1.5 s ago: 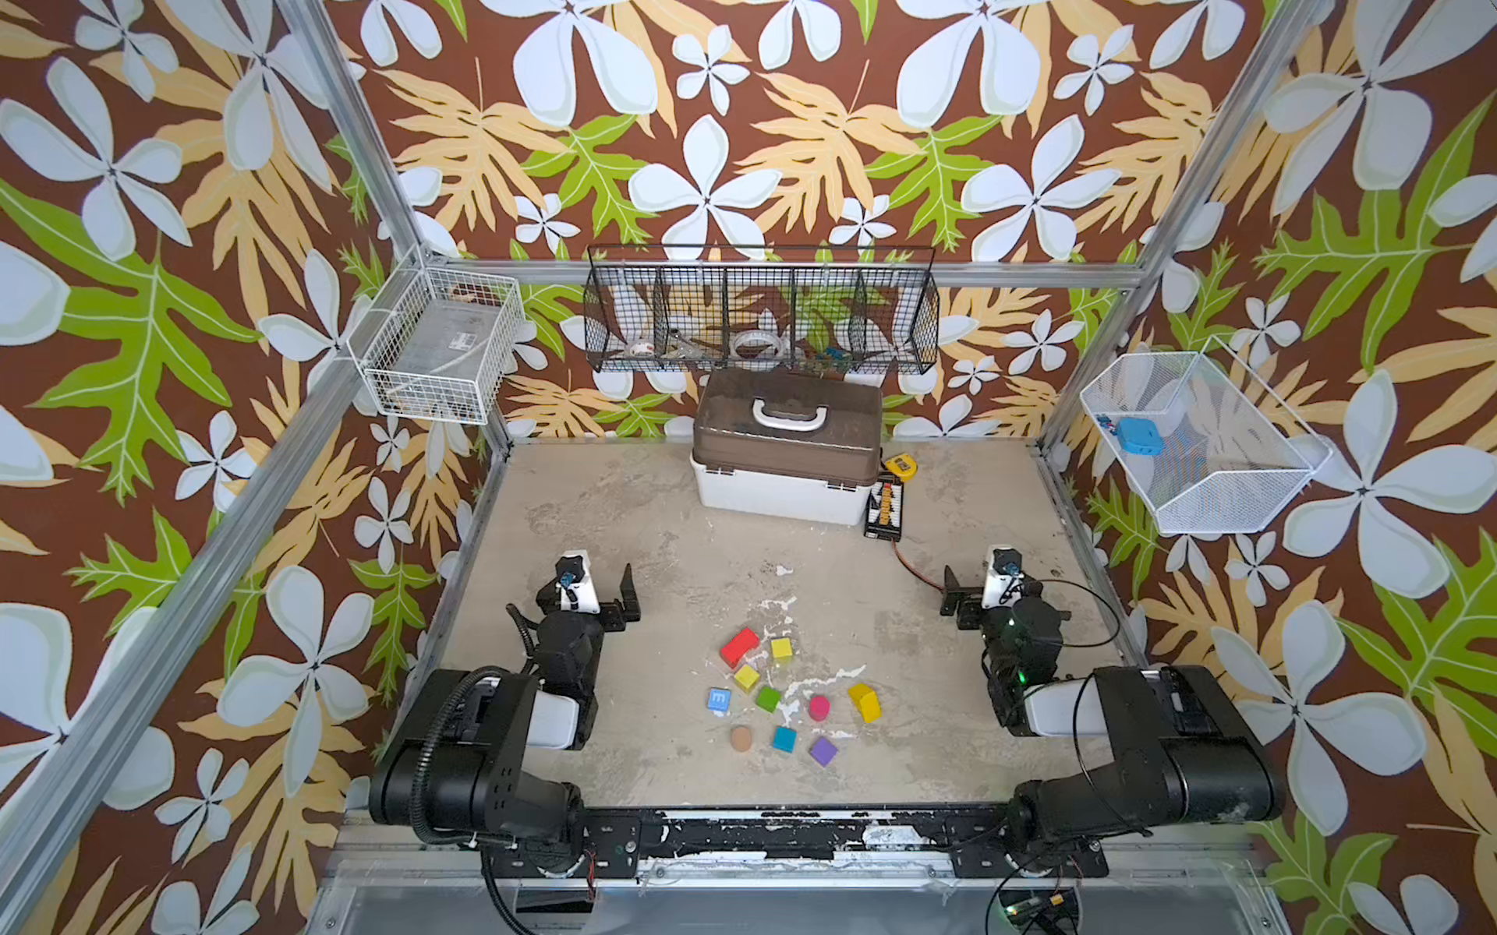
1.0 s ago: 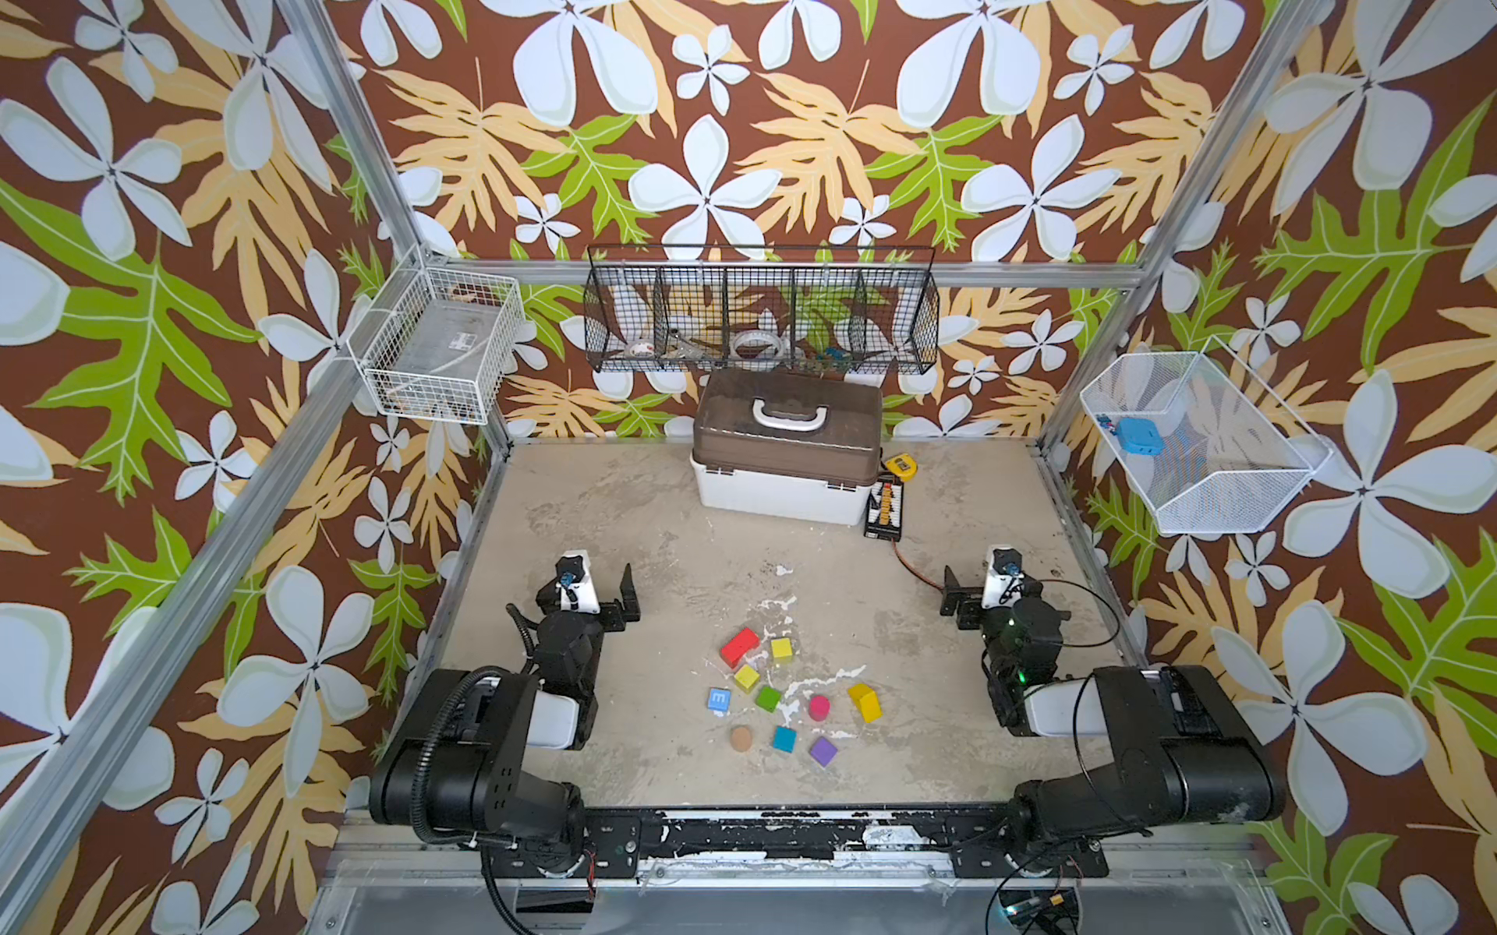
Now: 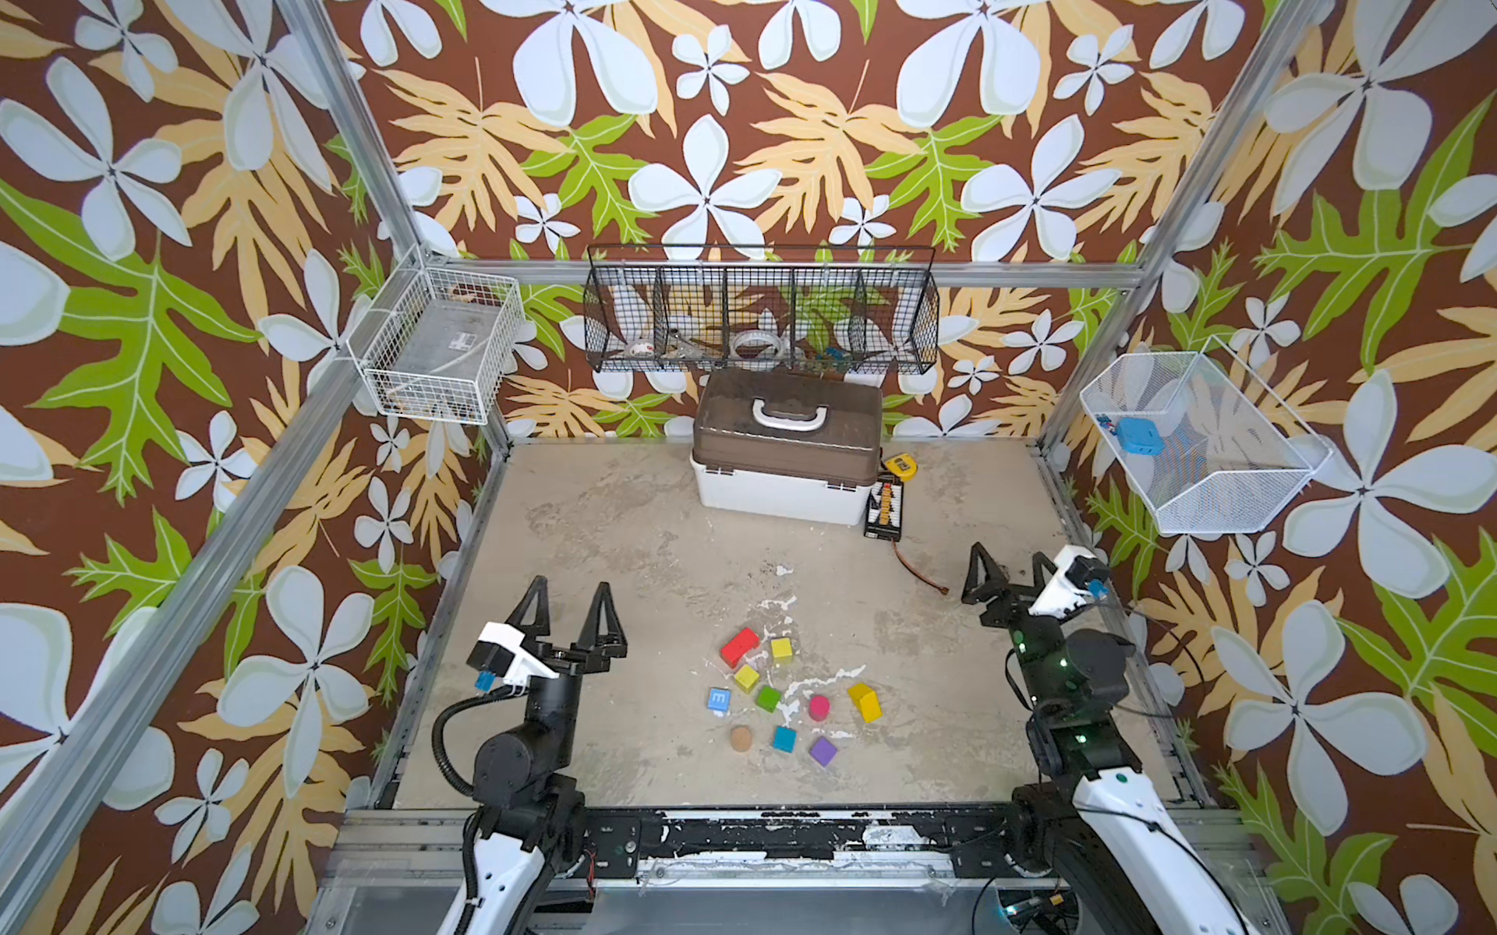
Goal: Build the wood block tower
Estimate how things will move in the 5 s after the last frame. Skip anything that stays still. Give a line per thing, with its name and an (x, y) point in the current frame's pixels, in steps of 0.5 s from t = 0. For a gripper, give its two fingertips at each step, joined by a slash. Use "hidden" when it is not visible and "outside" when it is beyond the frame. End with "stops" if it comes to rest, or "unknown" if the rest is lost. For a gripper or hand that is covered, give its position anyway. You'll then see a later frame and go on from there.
red rectangular block: (739, 645) (739, 645) (739, 645) (739, 645) (735, 640) (729, 631) (728, 625) (744, 619) (760, 602) stops
robot's left gripper: (543, 577)/(605, 582) (553, 589)/(606, 571) (575, 591)/(628, 572) stops
robot's right gripper: (976, 546)/(1032, 555) (906, 551)/(947, 542) (756, 588)/(790, 551) (737, 650)/(751, 614) (739, 654)/(753, 615) (731, 641)/(746, 608) (720, 640)/(730, 616) (736, 636)/(741, 623) (760, 618)/(766, 606) (769, 622)/(782, 599) (775, 609)/(790, 587)

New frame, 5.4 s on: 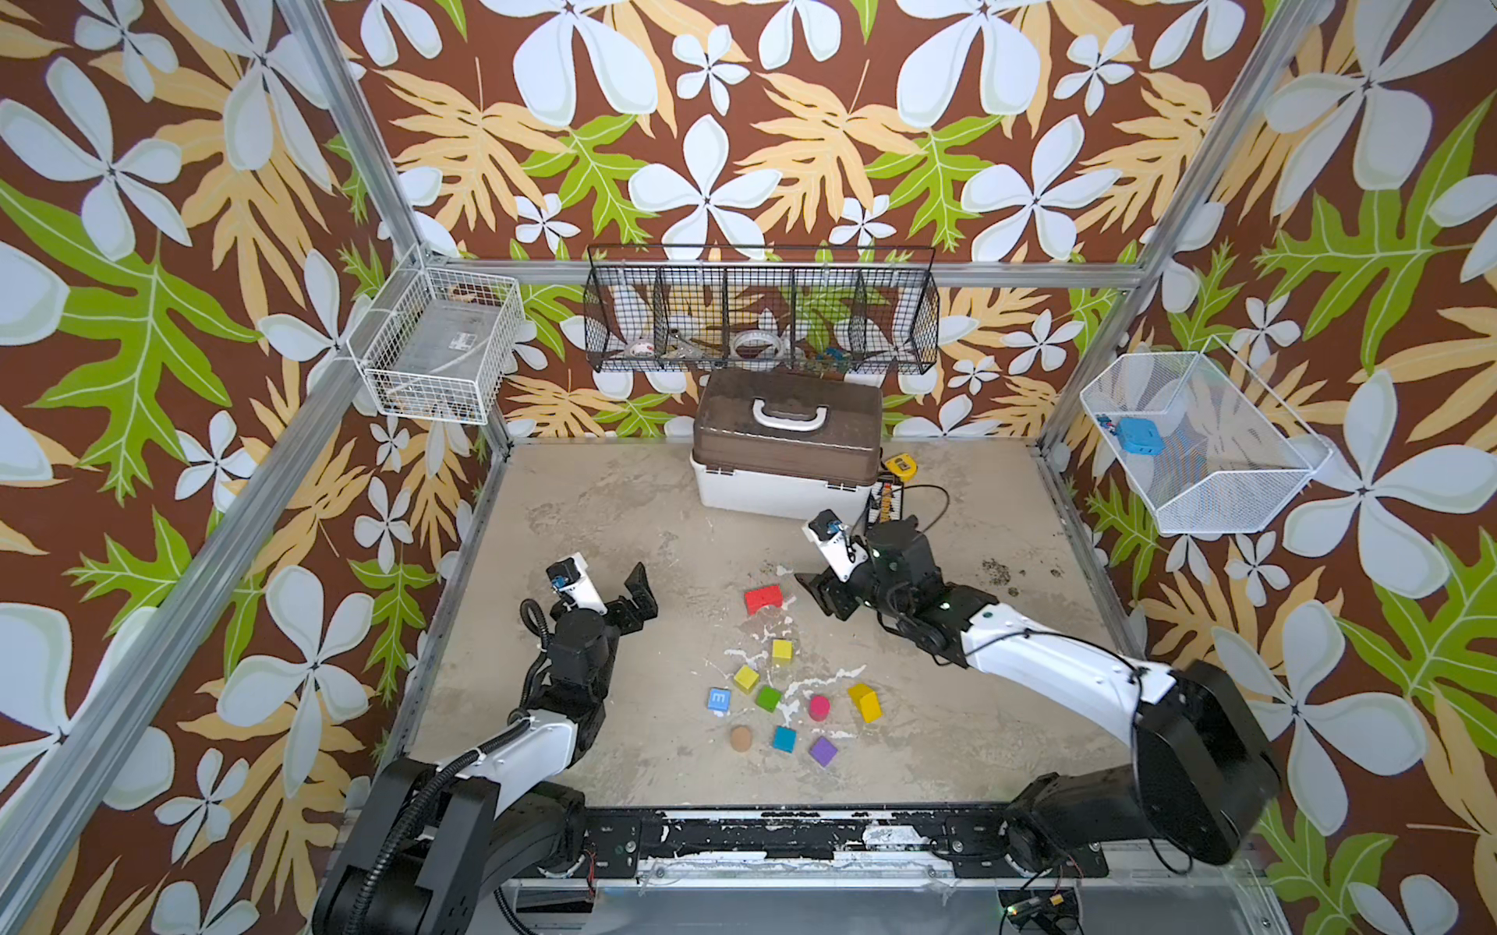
robot's right gripper: (796, 577)/(822, 551) (845, 561)/(903, 546) (854, 556)/(910, 568) (834, 574)/(889, 579) (796, 617)/(837, 618) (793, 651)/(828, 650) (828, 689)/(864, 689) (796, 696)/(830, 692) (808, 701)/(841, 697) (811, 703)/(829, 701) (810, 676)/(826, 674)

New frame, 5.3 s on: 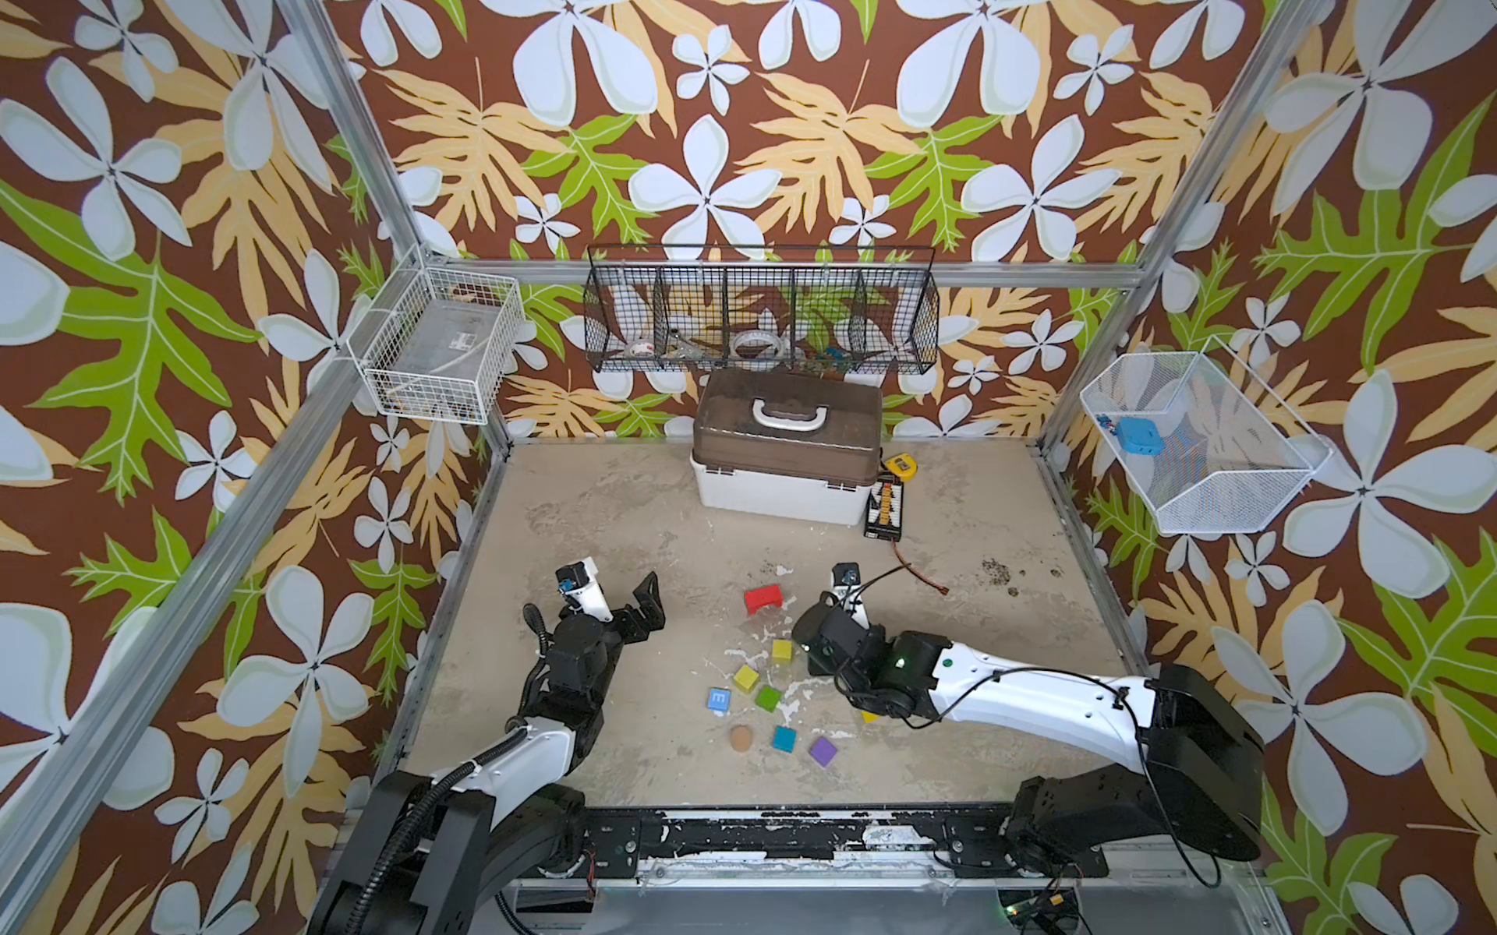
robot's right gripper: (821, 628)/(837, 628) (780, 571)/(794, 568) (760, 579)/(774, 576) (762, 585)/(776, 582) (762, 587)/(775, 584) (759, 585)/(773, 582) (760, 585)/(774, 582) (760, 586)/(775, 582) (755, 587)/(781, 580) (765, 595)/(792, 588) (771, 609)/(787, 605)

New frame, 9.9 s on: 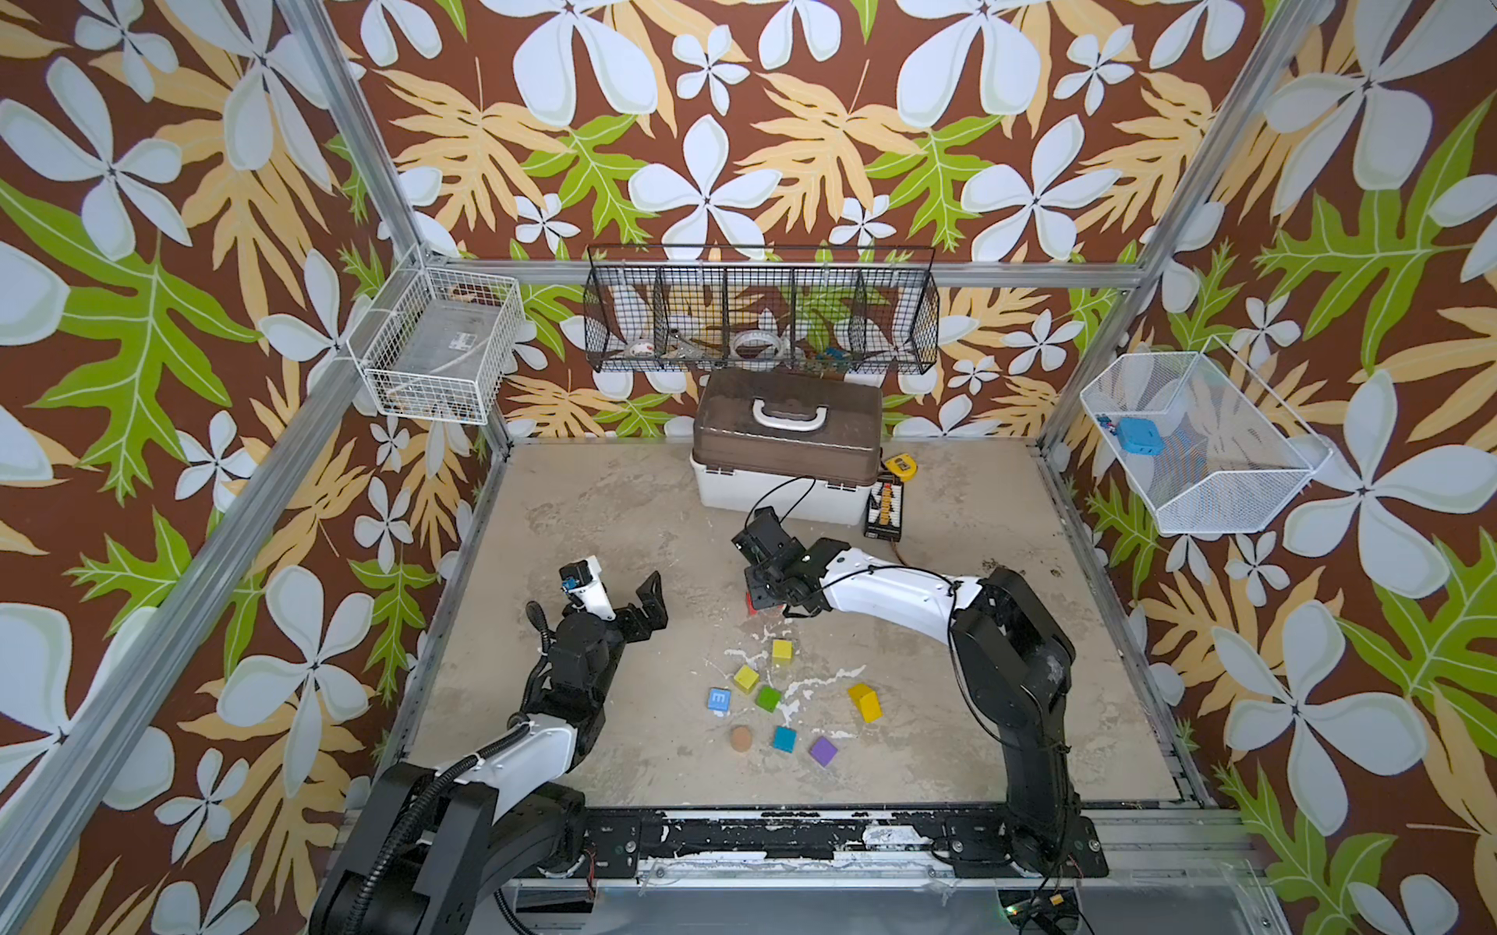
natural wood cylinder block: (739, 736) (739, 736) (739, 736) (739, 736) (739, 736) hidden hidden hidden (753, 615) hidden (732, 596)
robot's left gripper: (604, 586)/(657, 575) (608, 586)/(661, 579) (677, 639)/(721, 648) (719, 684)/(757, 705) (717, 720)/(760, 742) (738, 726)/(770, 744) (739, 736)/(760, 748) (754, 725)/(772, 734) (761, 622)/(781, 634) (719, 575)/(733, 592) (729, 589)/(740, 606)
robot's right gripper: (760, 583)/(780, 579) (762, 567)/(795, 560) (846, 565)/(895, 563) (948, 599)/(1012, 623) (975, 599)/(1038, 633) (973, 595)/(1036, 628) (968, 594)/(1031, 625) (967, 594)/(1030, 625) (965, 594)/(1028, 623) (957, 592)/(1021, 619) (953, 589)/(1017, 616)

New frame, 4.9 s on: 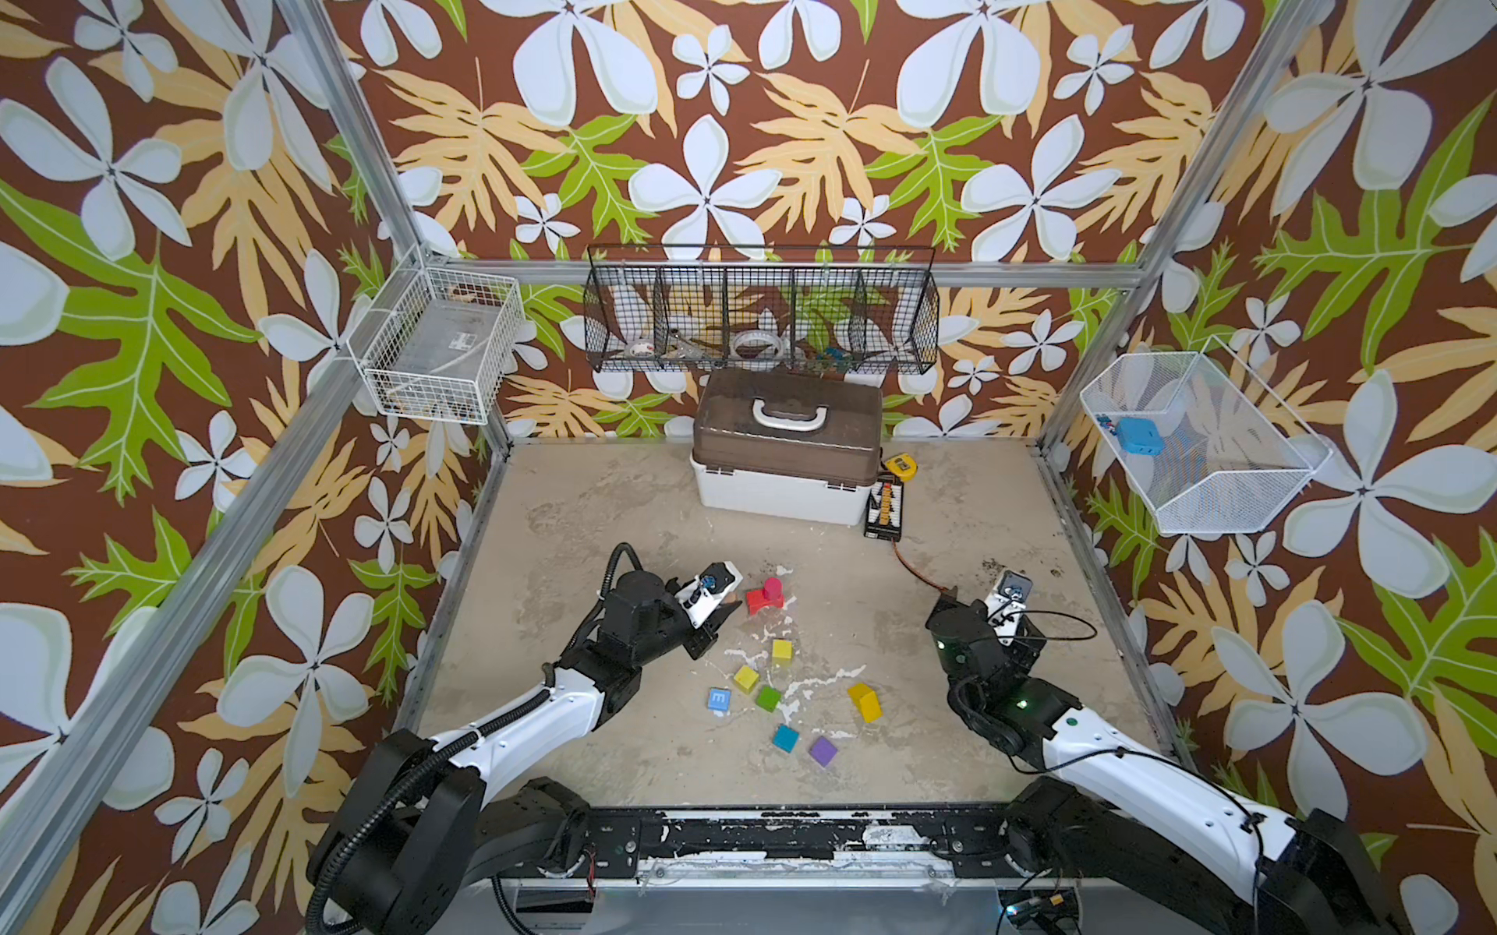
robot's left gripper: (728, 586)/(740, 603) (736, 589)/(747, 605) (749, 571)/(758, 587) (752, 584)/(759, 600) (755, 586)/(762, 602) (757, 585)/(763, 600) (757, 584)/(764, 600) (758, 584)/(765, 600) (758, 582)/(765, 597) (759, 581)/(766, 596) (751, 564)/(775, 612)

